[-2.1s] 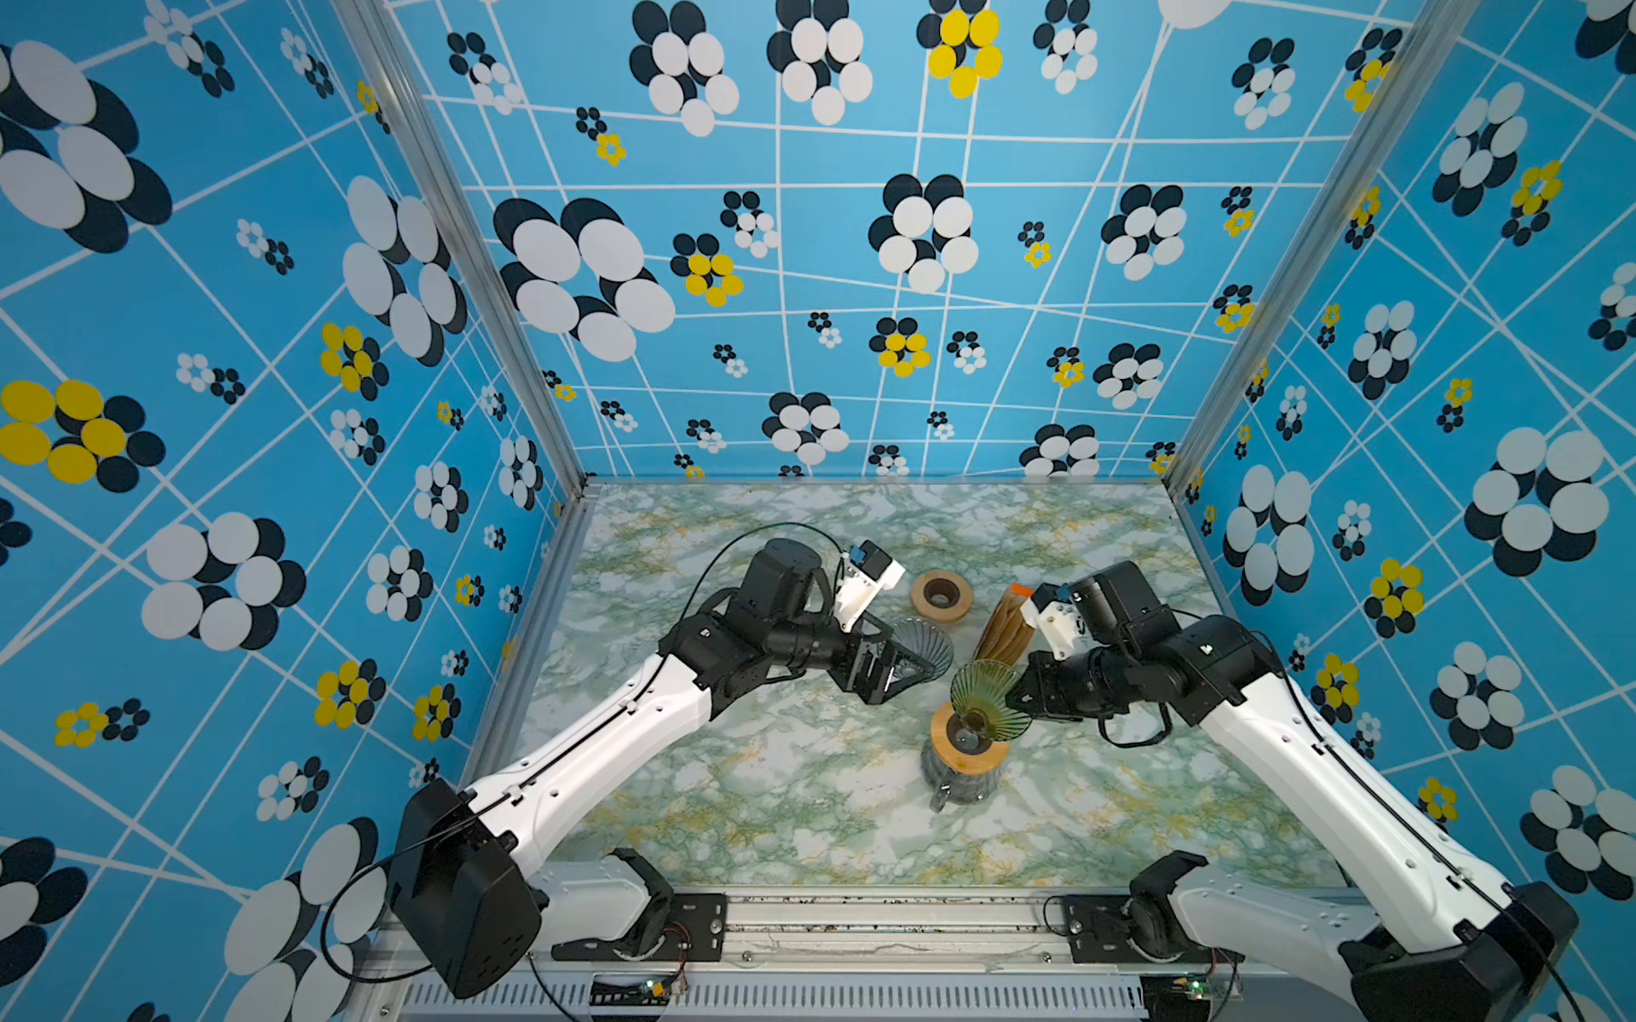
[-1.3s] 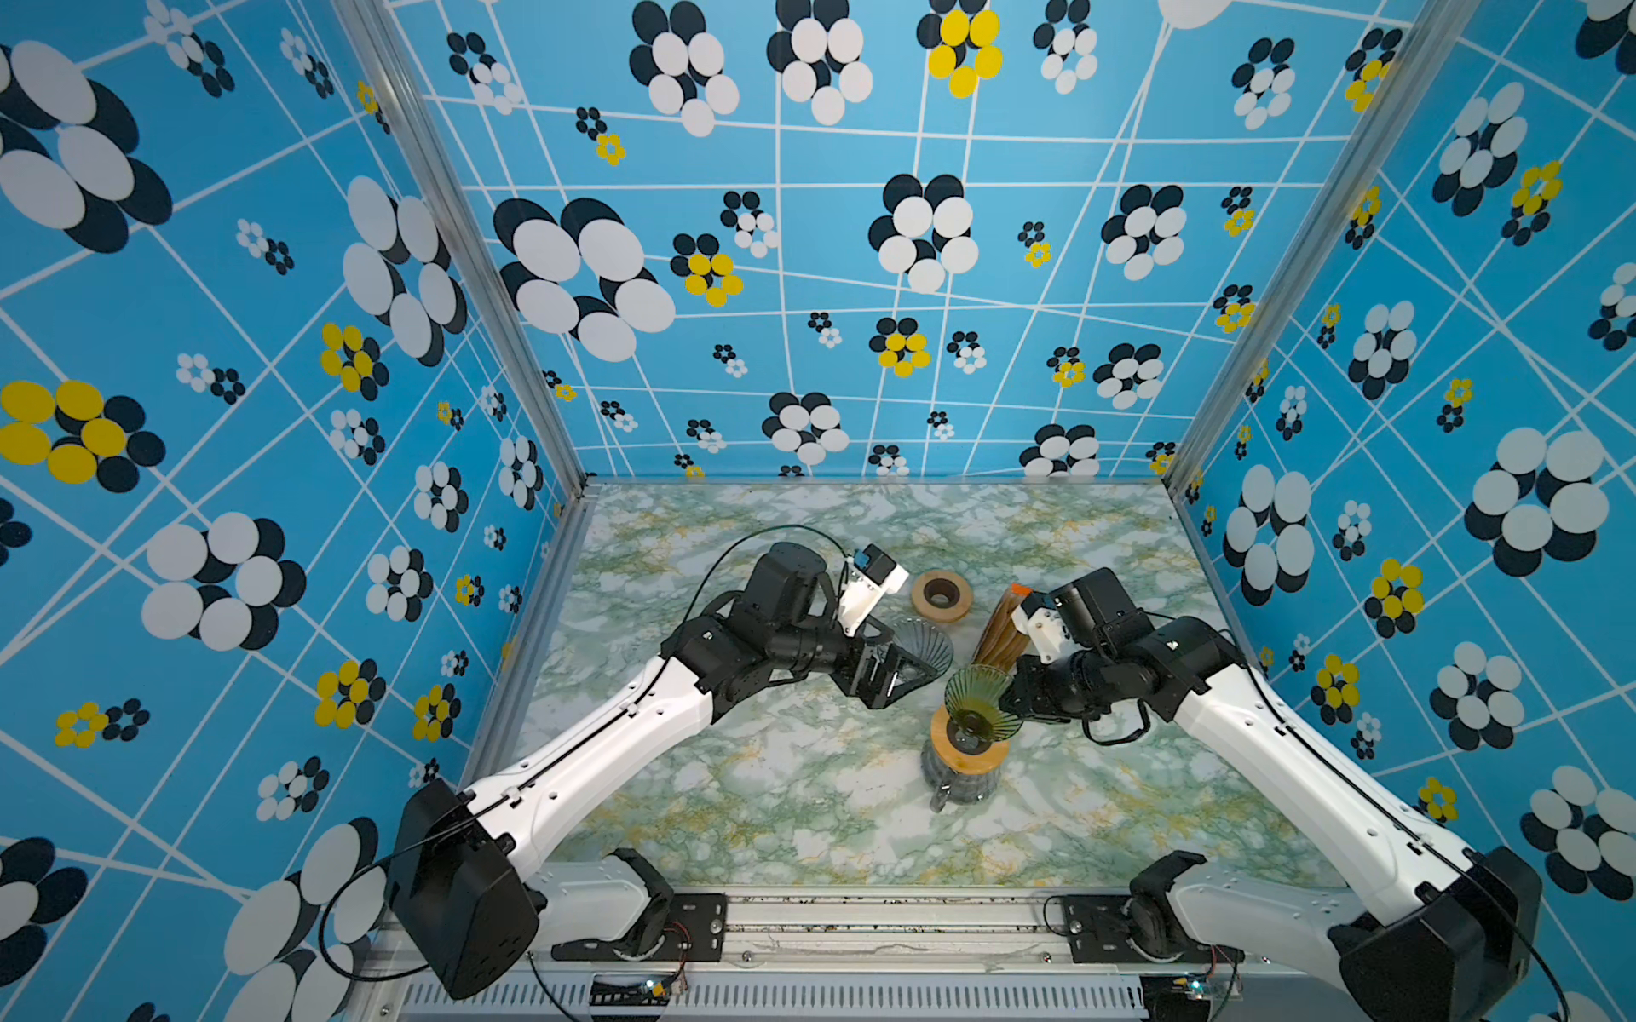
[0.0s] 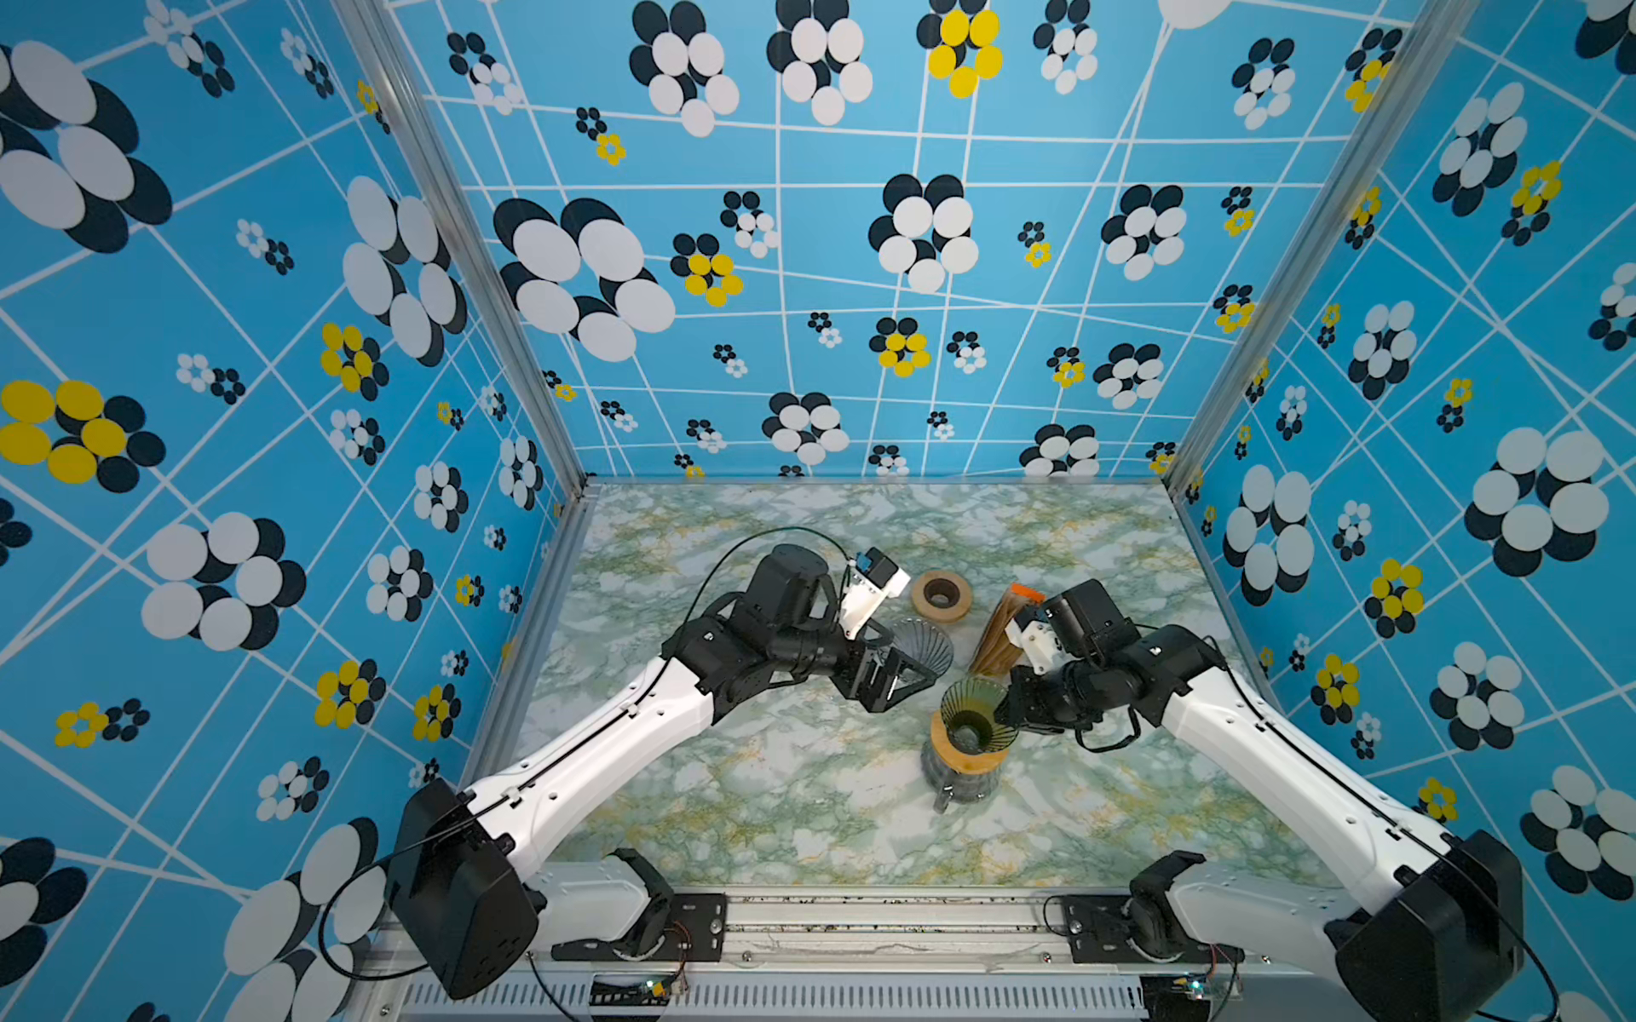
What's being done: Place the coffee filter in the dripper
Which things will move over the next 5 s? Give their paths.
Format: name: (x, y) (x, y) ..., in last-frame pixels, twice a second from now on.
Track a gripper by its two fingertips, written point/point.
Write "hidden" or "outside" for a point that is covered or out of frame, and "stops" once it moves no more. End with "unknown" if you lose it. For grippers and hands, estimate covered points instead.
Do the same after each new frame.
robot's right gripper: (996, 718)/(999, 718) (999, 719)/(1002, 719) (997, 718)/(1004, 719) (995, 717)/(1007, 719) (1011, 699)/(1032, 701) (1042, 661)/(1054, 662) (1034, 599)/(1044, 602) (1023, 599)/(1032, 602) (1014, 604)/(1023, 608) stops

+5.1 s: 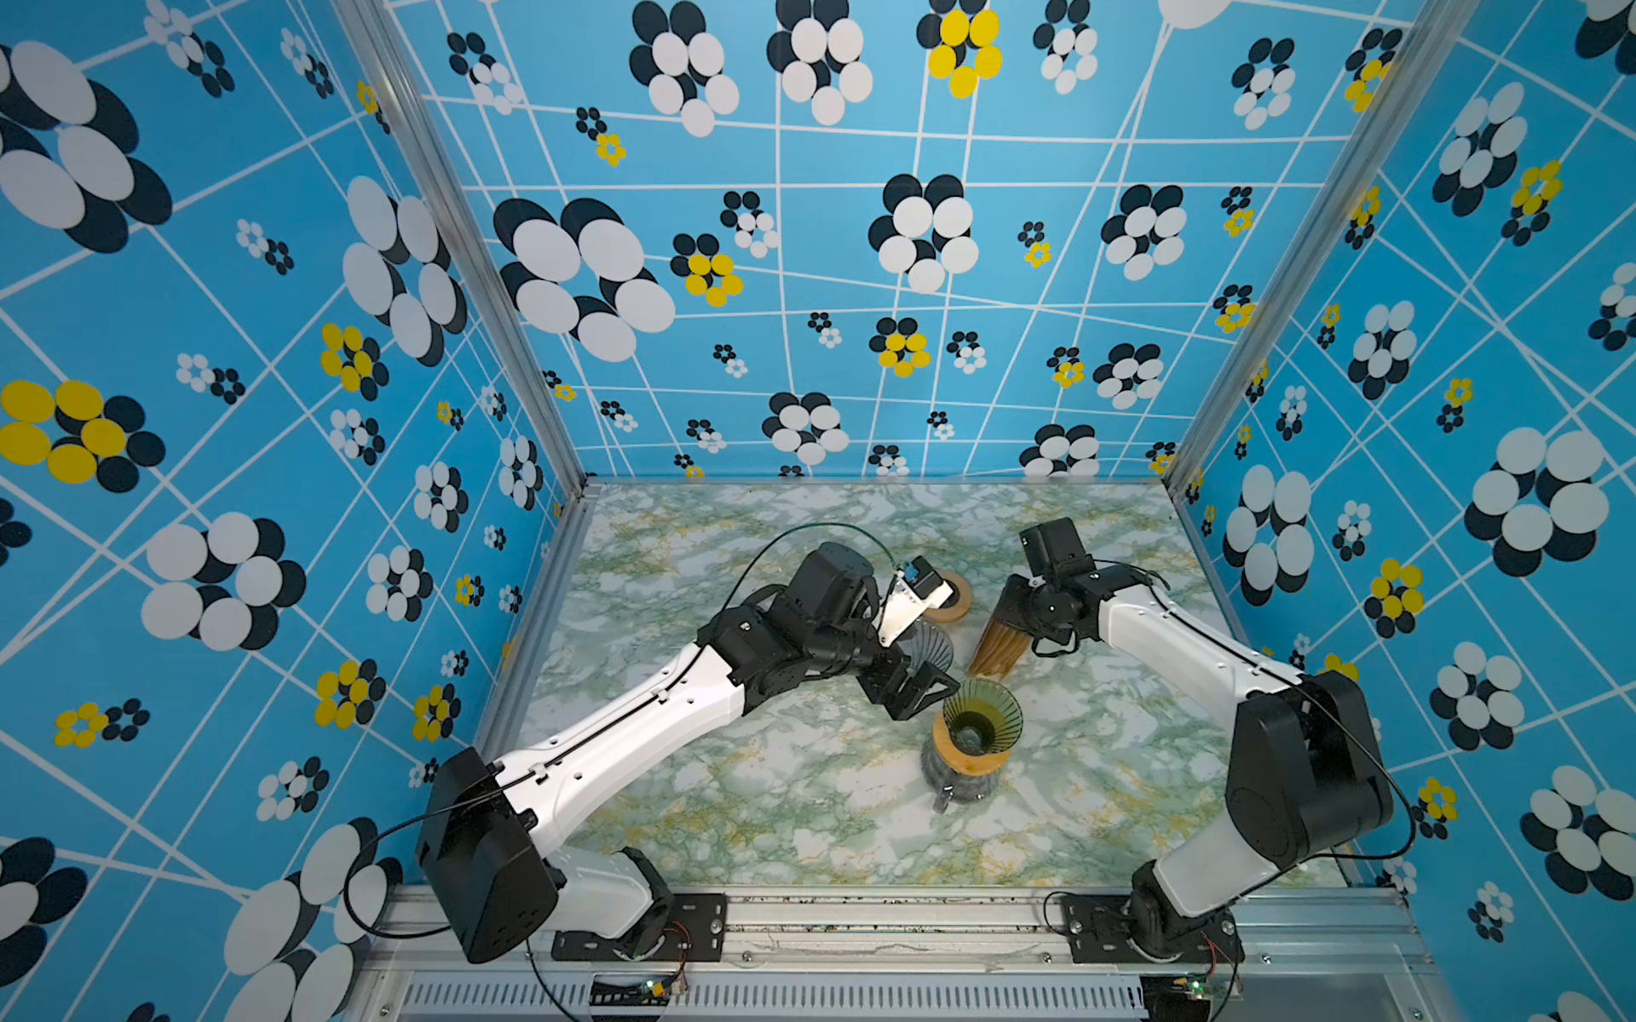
brown paper coffee filter: (1007, 634) (1022, 633) (1061, 643) (1065, 662) (1045, 685) (1021, 701) (1010, 706) (1001, 707) (993, 707) stops
robot's left gripper: (916, 635)/(956, 689) (915, 634)/(955, 687) (911, 627)/(951, 680) (905, 629)/(942, 682) (897, 631)/(932, 688) (876, 615)/(915, 677) stops
robot's right gripper: (1011, 614)/(1013, 615) (1027, 607)/(1029, 608) (1065, 605)/(1067, 605) (1086, 627)/(1087, 627) (1041, 666)/(1043, 665) (1004, 680)/(1006, 679) (978, 678)/(994, 670) (1004, 654)/(1012, 652) (1003, 687)/(1009, 685) (987, 697)/(997, 693) (980, 704)/(994, 698)

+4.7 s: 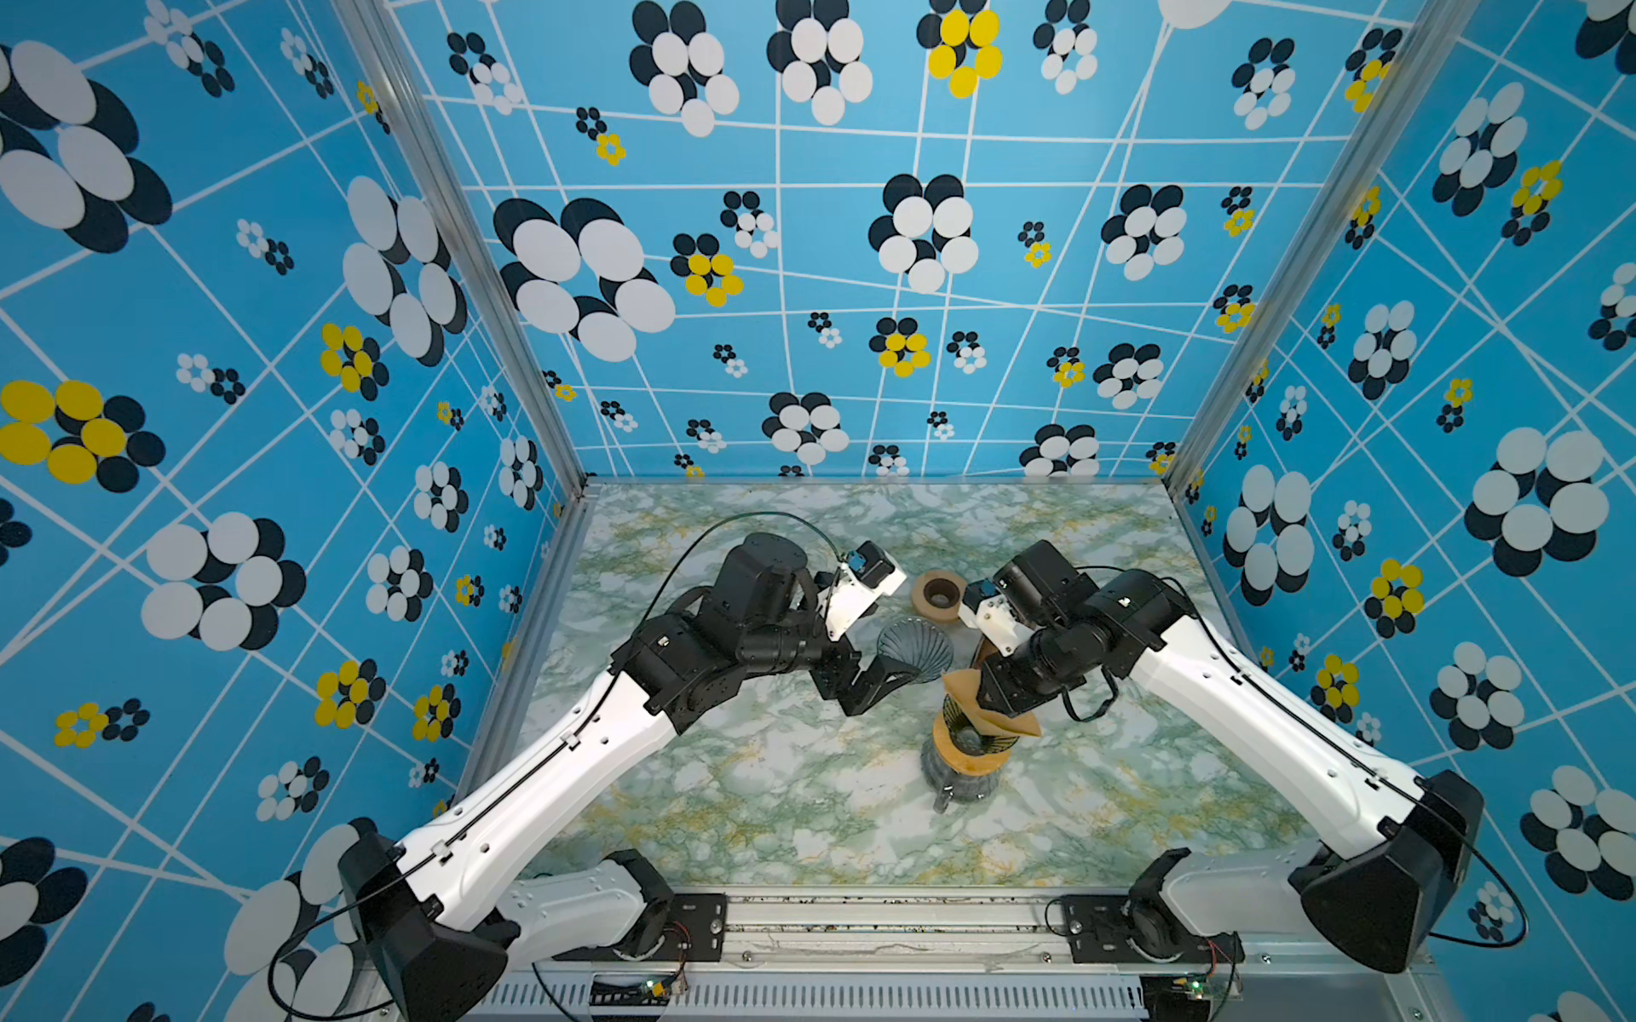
robot's right gripper: (980, 703)/(992, 698) (976, 707)/(991, 699) (971, 719)/(985, 712) (967, 722)/(981, 715) (963, 726)/(977, 718) (964, 729)/(978, 722) (970, 720)/(984, 713) (964, 720)/(979, 712) (968, 733)/(982, 725) (970, 737)/(983, 729) (967, 718)/(981, 710)

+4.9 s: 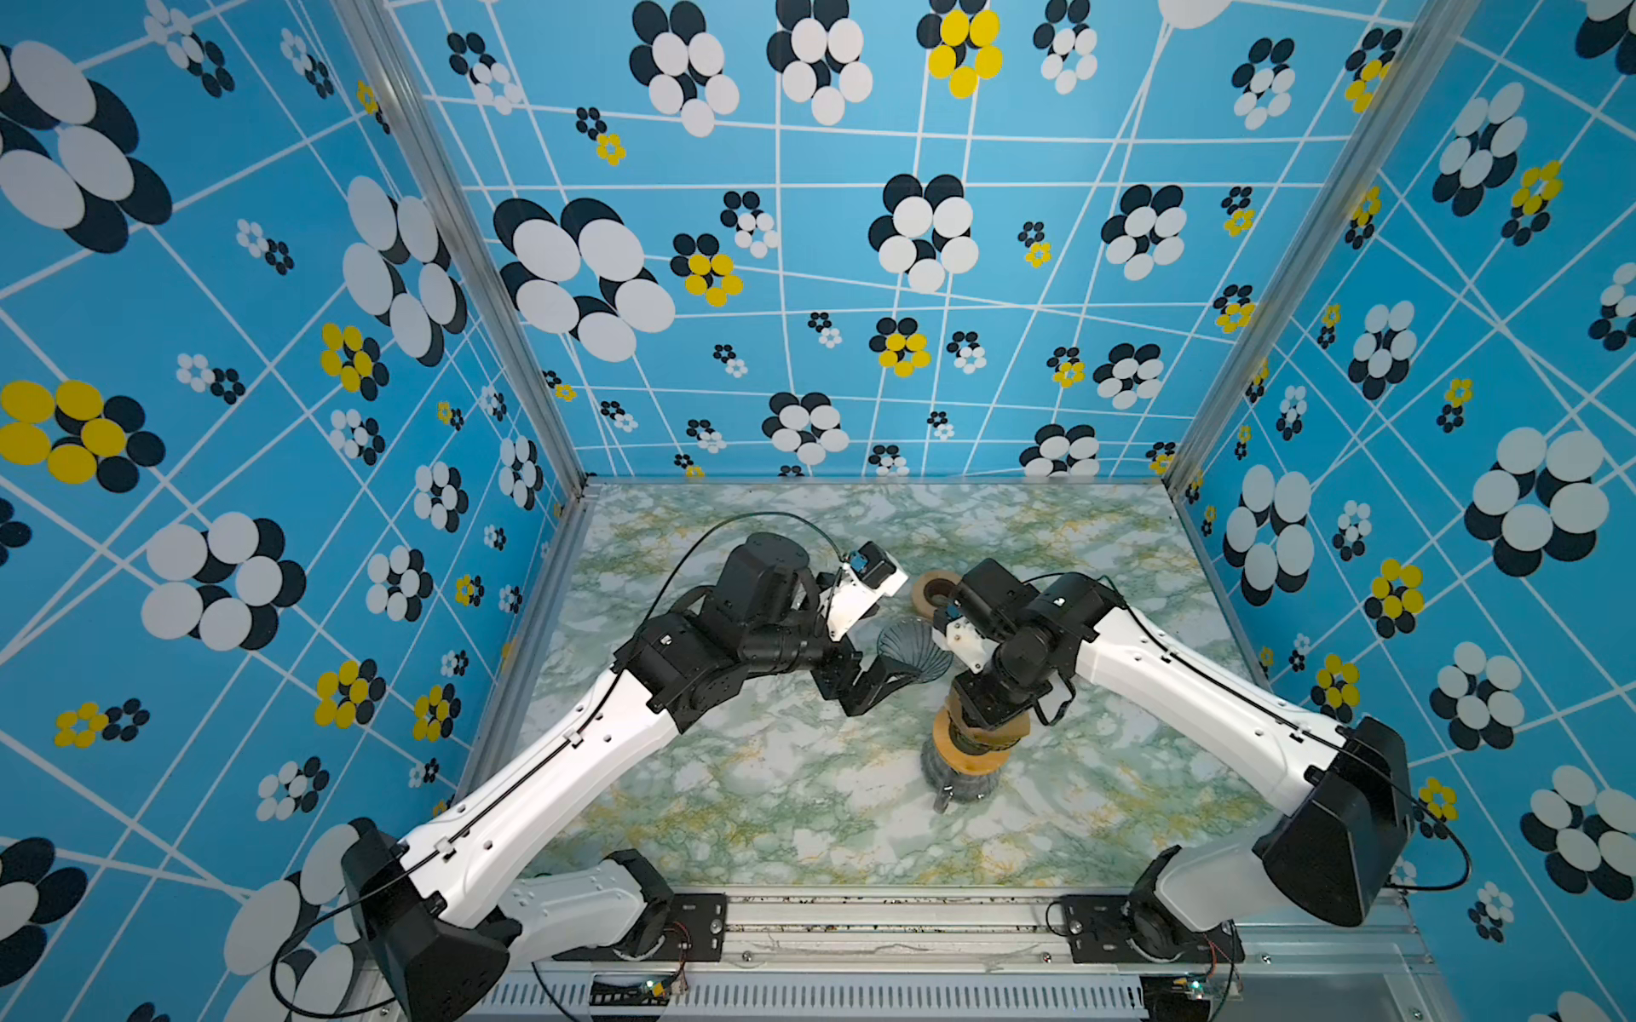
robot's left gripper: (878, 611)/(918, 673) (876, 609)/(916, 669) (830, 596)/(891, 628) (778, 604)/(840, 611) (787, 608)/(829, 613) (793, 594)/(824, 598) (799, 597)/(820, 600) (799, 601)/(813, 603) (789, 628)/(803, 631) (784, 687)/(799, 691) (784, 735)/(800, 738)
robot's right gripper: (967, 722)/(981, 715) (980, 707)/(992, 701) (1019, 690)/(1044, 681) (1062, 706)/(1130, 686) (1054, 721)/(1120, 699) (1037, 723)/(1101, 701) (1033, 724)/(1097, 701) (1028, 736)/(1086, 709) (1027, 752)/(1080, 720) stops

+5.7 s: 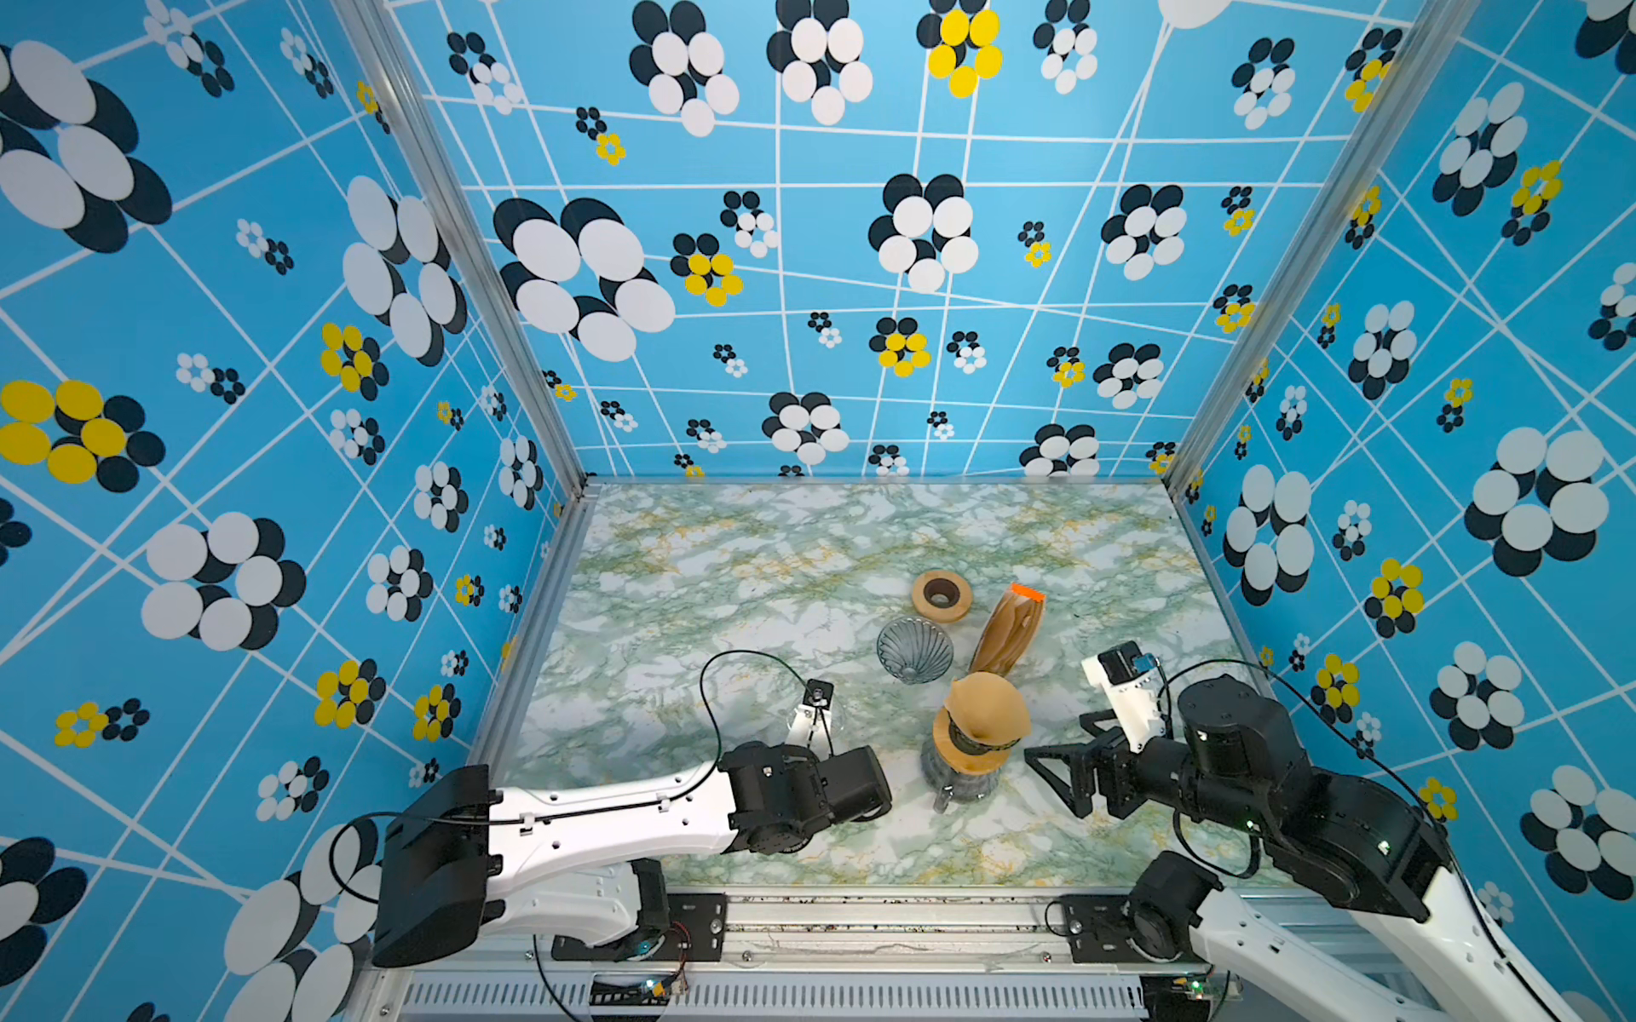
robot's left gripper: (800, 757)/(815, 761) (803, 765)/(826, 772) (792, 720)/(837, 732) (808, 615)/(851, 613) (859, 585)/(894, 572) (875, 597)/(906, 579) (894, 599)/(923, 581) (904, 596)/(931, 577) (916, 593)/(934, 578) (928, 581)/(936, 574) (933, 575)/(938, 571)
robot's right gripper: (1027, 755)/(1080, 723) (1027, 753)/(1080, 722) (1031, 739)/(1088, 713) (999, 632)/(1055, 624) (975, 559)/(1001, 562) (963, 562)/(981, 565) (962, 573)/(975, 575) (957, 585)/(966, 586) stops

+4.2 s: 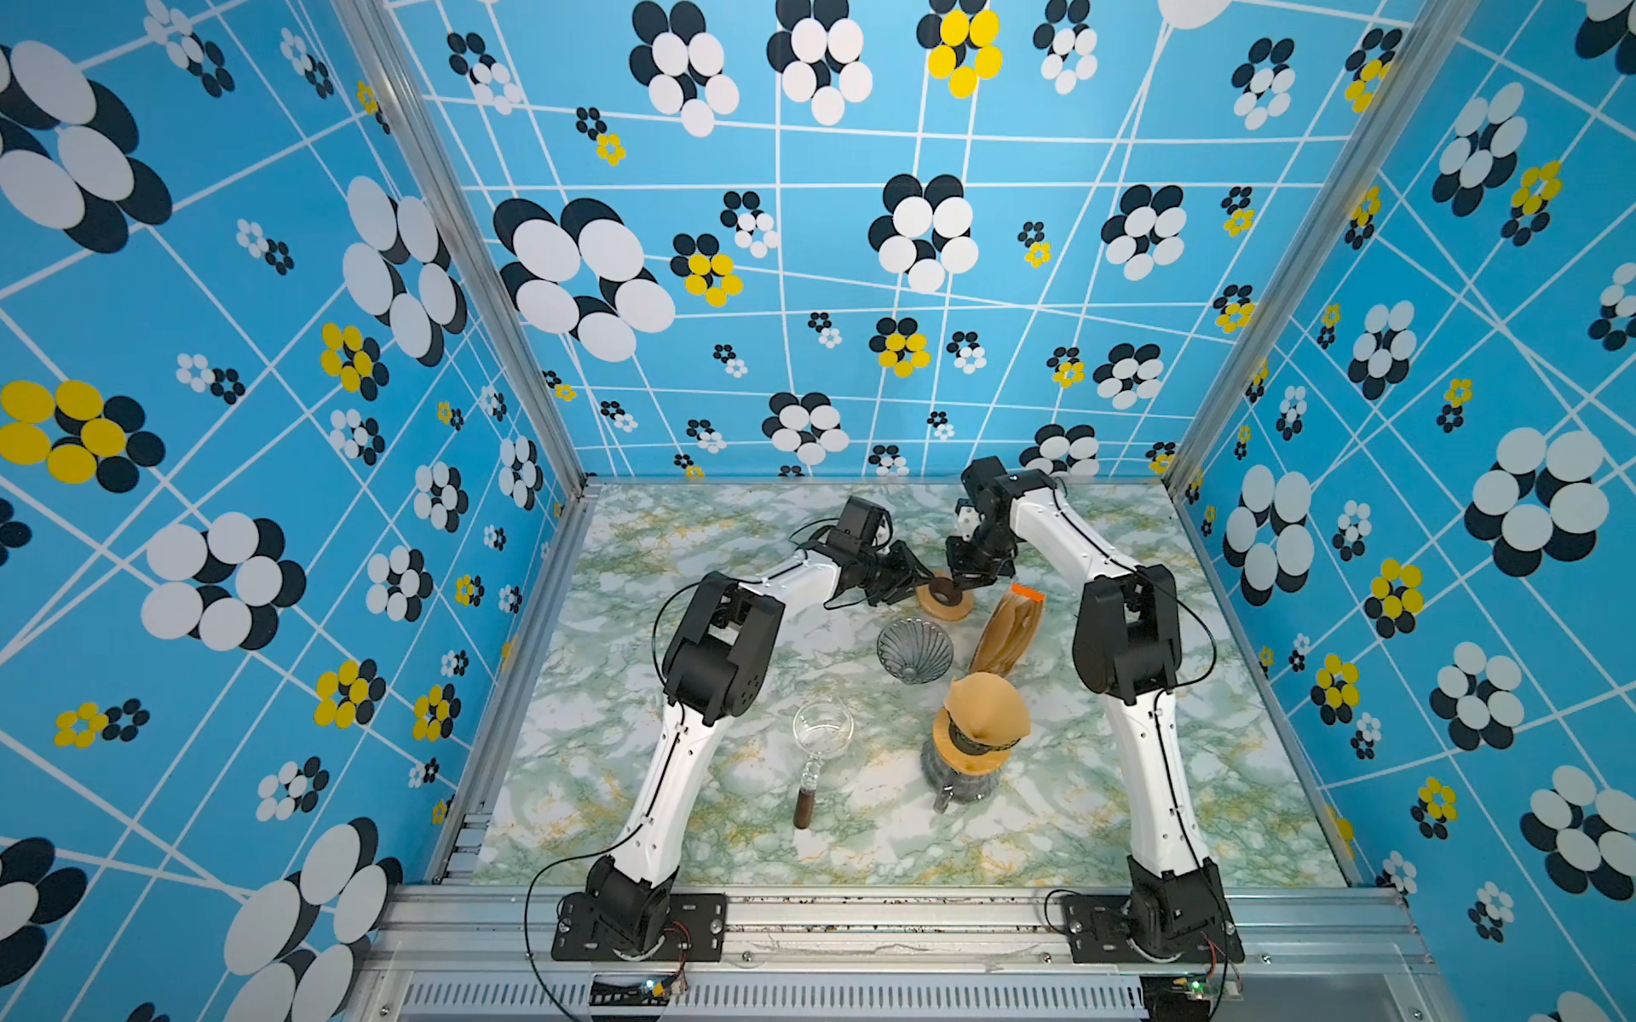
wooden ring holder: (943, 598) (947, 594) (947, 585) (934, 552) (916, 539) (887, 572) (860, 644) (846, 708) (836, 713) stops
robot's left gripper: (923, 587)/(936, 577) (930, 579)/(937, 574) (934, 572)/(939, 568) (919, 534)/(924, 530) (898, 522)/(903, 518) (864, 548)/(870, 544) (828, 633)/(832, 629) (822, 692)/(825, 688) (810, 697)/(814, 692) stops
robot's right gripper: (954, 586)/(961, 586) (954, 588)/(960, 588) (954, 572)/(963, 573) (977, 519)/(997, 520) (1005, 601)/(1051, 593) (1026, 673)/(1070, 651) (1034, 717)/(1071, 688) (1033, 738)/(1069, 712) (1029, 745)/(1066, 722) (1019, 748)/(1049, 726) (1018, 745)/(1047, 723)

